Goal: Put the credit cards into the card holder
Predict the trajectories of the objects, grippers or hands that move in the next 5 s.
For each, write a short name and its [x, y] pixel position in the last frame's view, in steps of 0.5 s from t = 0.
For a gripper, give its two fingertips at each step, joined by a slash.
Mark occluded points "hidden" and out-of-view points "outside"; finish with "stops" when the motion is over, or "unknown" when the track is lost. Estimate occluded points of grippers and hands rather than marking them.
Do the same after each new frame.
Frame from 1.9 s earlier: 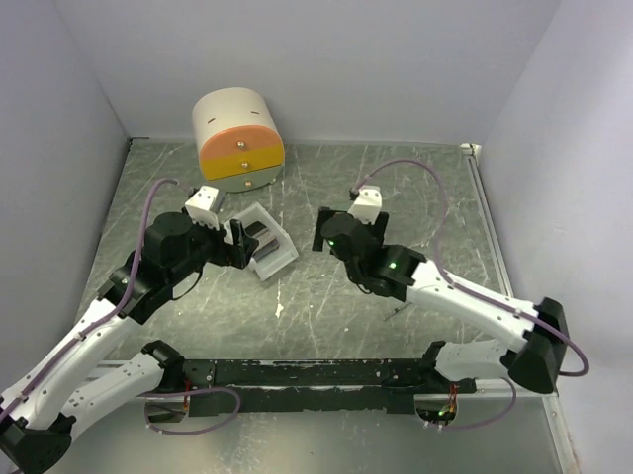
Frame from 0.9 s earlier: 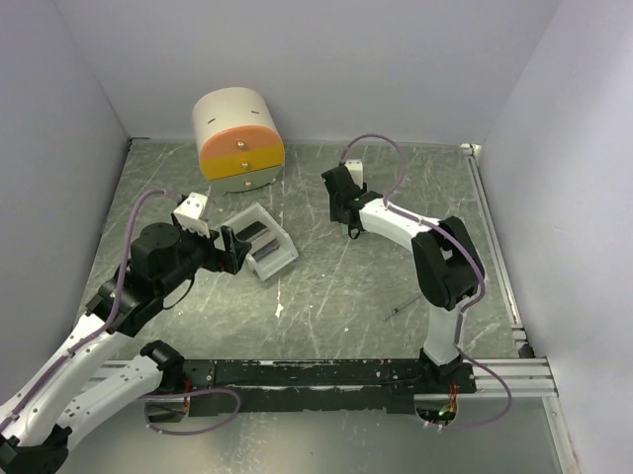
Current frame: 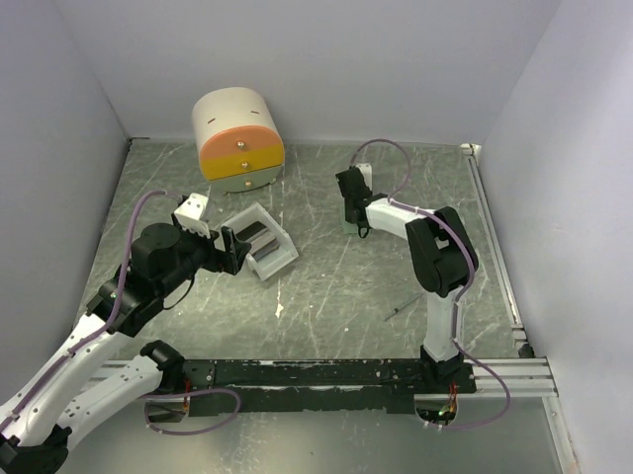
green card holder with blue sleeves: [354, 218] [346, 243] [336, 271] [319, 269] [301, 272] [295, 280] [294, 280] [294, 281] [308, 296] [305, 308] [305, 302]
robot's left gripper: [219, 233]/[249, 243] [219, 233]/[249, 243] [232, 244]/[260, 250] [259, 263]/[282, 265] [275, 264]/[295, 264] [276, 265]/[296, 264] [279, 267]/[293, 266] [283, 271]/[283, 271] [269, 284]/[286, 282] [266, 287]/[280, 286] [269, 296]/[283, 296]
robot's right gripper: [357, 216]/[361, 216] [359, 231]/[363, 231] [341, 268]/[343, 267] [325, 266]/[327, 266] [306, 269]/[307, 269] [303, 276]/[304, 275] [302, 274]/[303, 274] [312, 271]/[313, 271] [317, 292]/[318, 291] [304, 287]/[305, 287] [334, 288]/[335, 288]

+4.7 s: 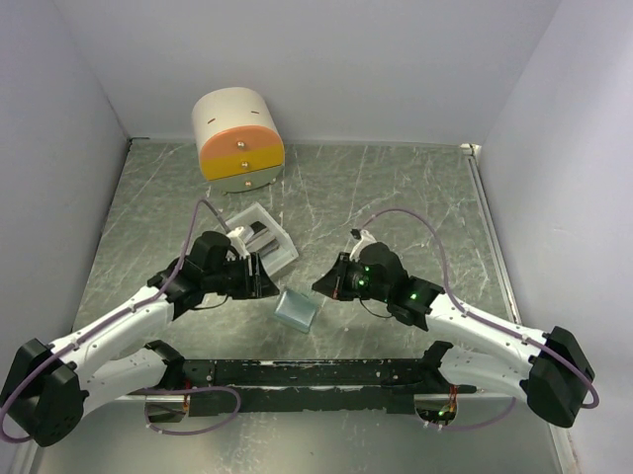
green card holder with blue sleeves: [297, 310] [310, 297] [320, 294] [327, 295] [327, 295] [329, 295] [335, 294] [334, 295] [329, 298] [327, 301] [326, 303]
robot's left gripper: [265, 292]/[279, 291] [271, 302]/[285, 301] [275, 301]/[289, 300] [280, 299]/[292, 298] [286, 296]/[298, 295] [293, 299]/[304, 297] [306, 296]/[309, 295] [310, 295]/[310, 295] [305, 299]/[305, 299] [300, 304]/[300, 304] [300, 306]/[305, 306]
robot's right gripper: [314, 286]/[315, 286] [346, 287]/[347, 288] [360, 292]/[362, 292] [369, 300]/[370, 300] [369, 299]/[370, 299] [369, 299]/[371, 299] [368, 299]/[369, 300] [363, 297]/[371, 299] [326, 281]/[344, 284] [320, 292]/[330, 293] [322, 303]/[329, 304]

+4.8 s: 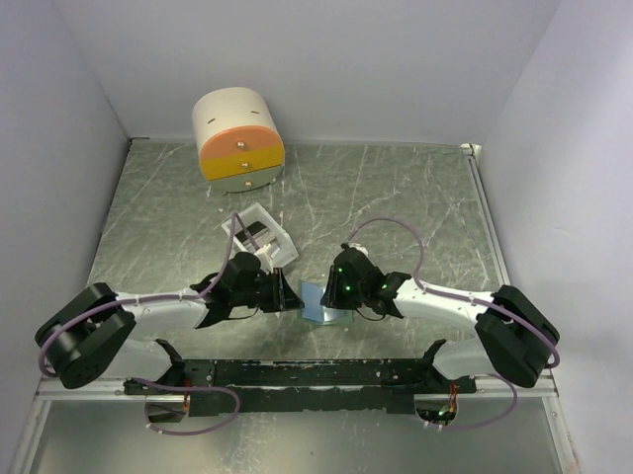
robot's left gripper: [300, 305]/[304, 304] [302, 306]/[303, 305] [304, 302]/[304, 302] [301, 306]/[301, 306] [300, 307]/[300, 307] [300, 305]/[300, 305] [299, 305]/[299, 305] [299, 305]/[299, 305] [287, 309]/[298, 307] [256, 258]/[286, 257] [230, 228]/[259, 238]
robot's right gripper: [321, 302]/[329, 302] [321, 304]/[327, 305] [309, 300]/[325, 301] [303, 309]/[323, 309] [300, 314]/[320, 313] [300, 312]/[318, 312] [304, 311]/[324, 311] [307, 298]/[334, 297] [313, 300]/[323, 299] [301, 303]/[314, 303] [303, 307]/[318, 306]

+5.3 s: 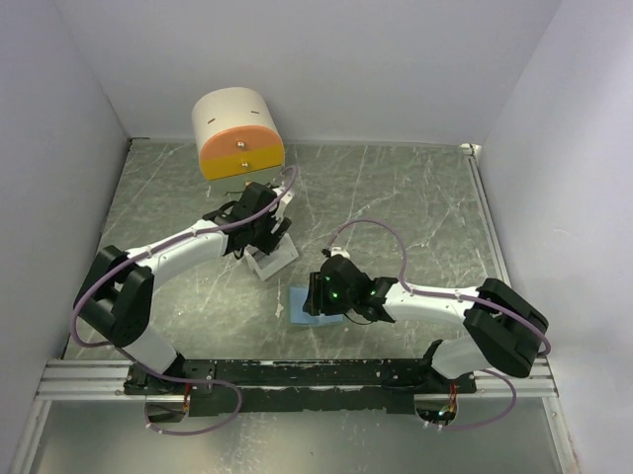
robot's left gripper: [247, 224]/[270, 241] [249, 227]/[267, 248] [247, 220]/[264, 239] [244, 217]/[258, 234] [242, 213]/[254, 228] [244, 216]/[249, 223] [244, 217]/[249, 223] [245, 220]/[249, 226] [246, 221]/[247, 223] stops

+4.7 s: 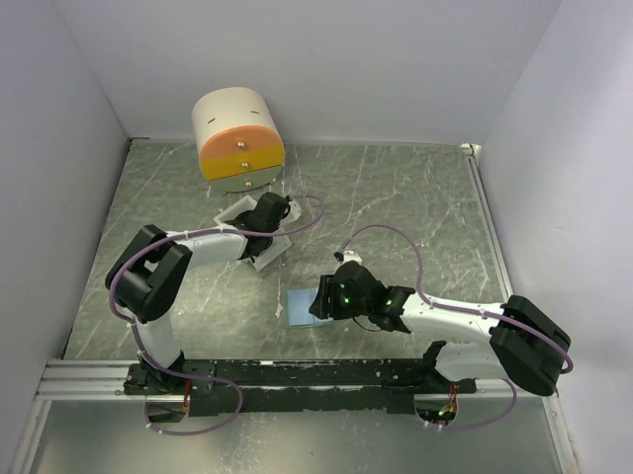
black credit card: hidden hidden hidden hidden [285, 254] [297, 267] [302, 277] [301, 282] [302, 284] [302, 287] [302, 290]
robot's left gripper: [244, 218]/[246, 221] [246, 218]/[247, 219] [248, 220]/[248, 220] [259, 219]/[259, 219] [283, 258]/[283, 258] [295, 268]/[295, 268] [293, 272]/[293, 272] [292, 276]/[292, 276] [291, 279]/[291, 279] [292, 278]/[294, 280] [293, 283]/[293, 283]
robot's right gripper: [310, 310]/[324, 309] [310, 310]/[324, 309] [310, 309]/[324, 309] [306, 301]/[319, 300] [298, 283]/[312, 282] [299, 281]/[305, 279] [306, 287]/[307, 286] [307, 293]/[307, 293] [309, 296]/[309, 295] stops

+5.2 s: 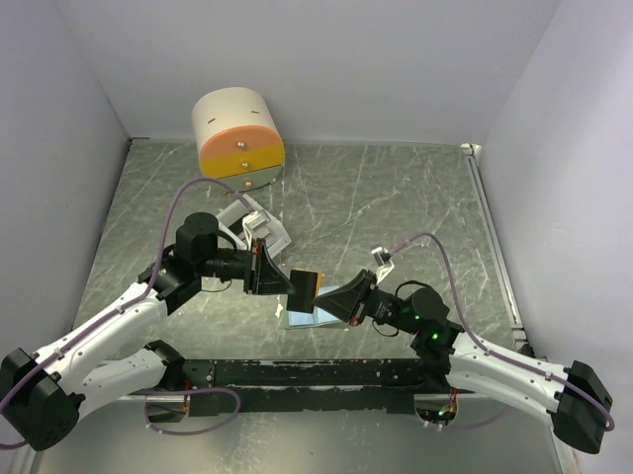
black credit card: [303, 291] [300, 288] [298, 285] [297, 291] [305, 306] [307, 306] [308, 306] stops
orange credit card: [307, 290] [313, 286] [320, 282] [330, 287] [342, 298] [343, 300] [345, 301] stops
robot's left gripper: [294, 287]/[294, 287] [293, 287]/[293, 287] [290, 284]/[290, 284] [289, 287]/[289, 287] [301, 307]/[301, 307] [303, 309]/[303, 309] [305, 307]/[305, 307] [307, 304]/[307, 304] stops
robot's right gripper: [313, 300]/[313, 299] [318, 302]/[318, 302] [325, 293]/[326, 292] [335, 298]/[336, 298] [345, 304]/[347, 304] [348, 305]/[350, 305] stops

